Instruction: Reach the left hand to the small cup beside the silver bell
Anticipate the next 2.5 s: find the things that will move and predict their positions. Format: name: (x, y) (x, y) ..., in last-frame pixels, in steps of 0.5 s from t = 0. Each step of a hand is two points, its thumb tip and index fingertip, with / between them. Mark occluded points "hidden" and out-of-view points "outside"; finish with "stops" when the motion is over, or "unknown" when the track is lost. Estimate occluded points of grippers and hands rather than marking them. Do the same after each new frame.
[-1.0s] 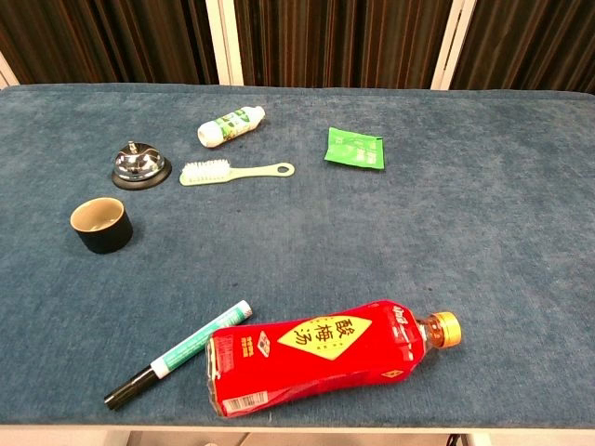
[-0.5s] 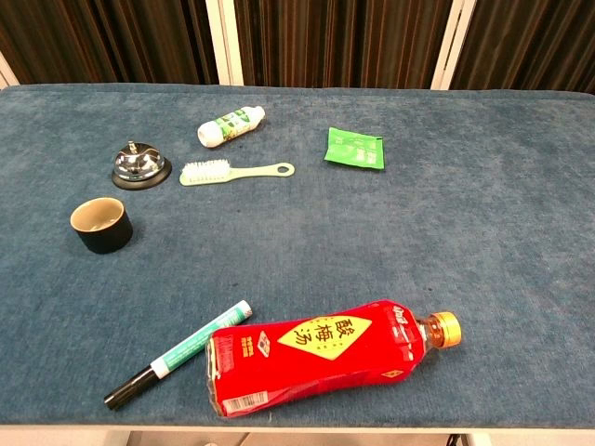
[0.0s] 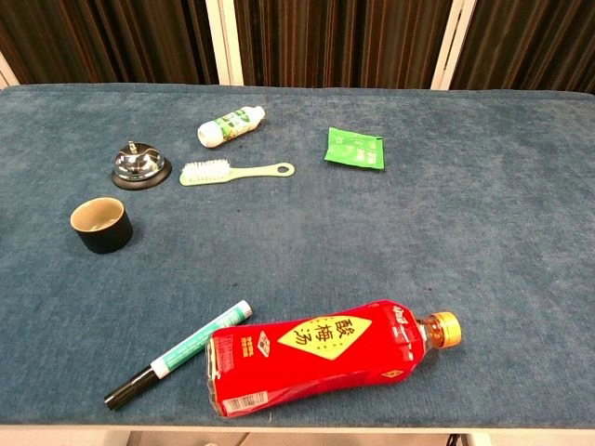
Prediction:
left robot hand: outside (13, 253)/(33, 165) (70, 260)/(113, 183) (97, 259)/(137, 190) (108, 255)/(141, 209) (116, 241)/(141, 211)

